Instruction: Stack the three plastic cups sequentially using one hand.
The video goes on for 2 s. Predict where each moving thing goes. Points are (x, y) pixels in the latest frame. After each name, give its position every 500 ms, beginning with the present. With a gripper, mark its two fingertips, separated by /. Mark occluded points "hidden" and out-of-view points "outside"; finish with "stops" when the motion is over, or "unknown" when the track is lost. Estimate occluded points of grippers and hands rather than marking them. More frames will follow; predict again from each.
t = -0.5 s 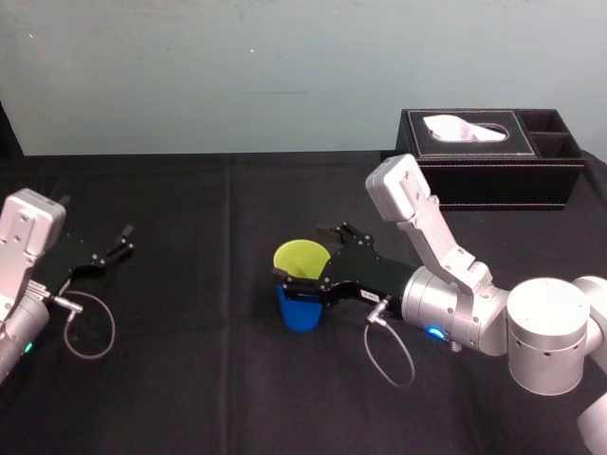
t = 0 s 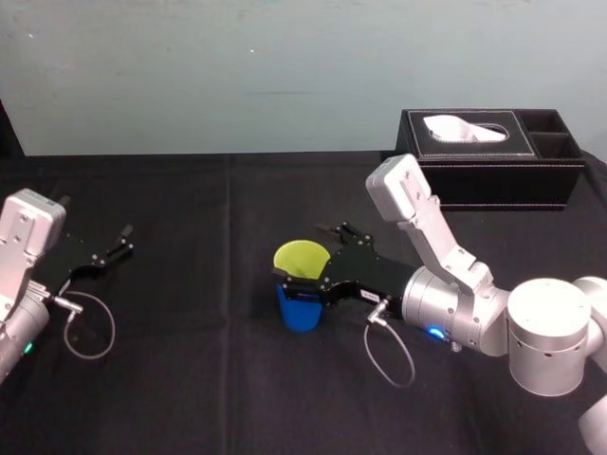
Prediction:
robot's right gripper: (271, 268)/(312, 228) (333, 226)/(381, 194) (343, 223)/(391, 191) (340, 224)/(388, 192) unknown

